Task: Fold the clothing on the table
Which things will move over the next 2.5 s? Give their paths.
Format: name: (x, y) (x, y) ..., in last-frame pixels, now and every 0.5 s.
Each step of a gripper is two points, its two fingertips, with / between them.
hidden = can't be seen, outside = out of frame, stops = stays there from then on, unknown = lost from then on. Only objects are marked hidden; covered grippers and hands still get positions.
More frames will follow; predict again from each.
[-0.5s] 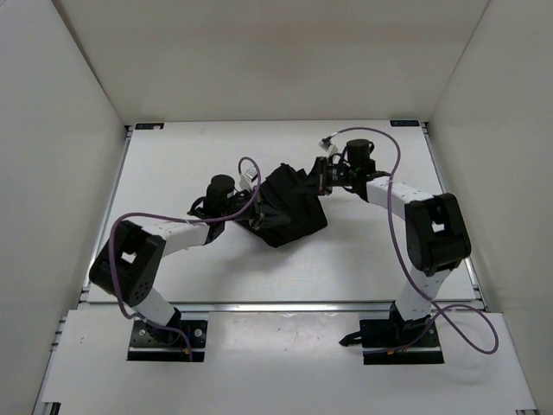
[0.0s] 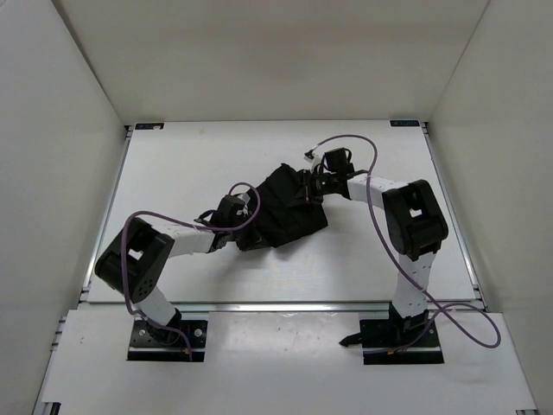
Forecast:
robot's left gripper: (270, 245)/(270, 245) (255, 217)/(255, 217) (288, 218)/(288, 218) (296, 220)/(296, 220) (273, 247)/(273, 247) (236, 205)/(261, 198)
robot's right gripper: (289, 205)/(289, 205) (298, 186)/(298, 186) (311, 212)/(311, 212) (301, 227)/(301, 227) (304, 209)/(304, 209) (324, 181)/(346, 180)

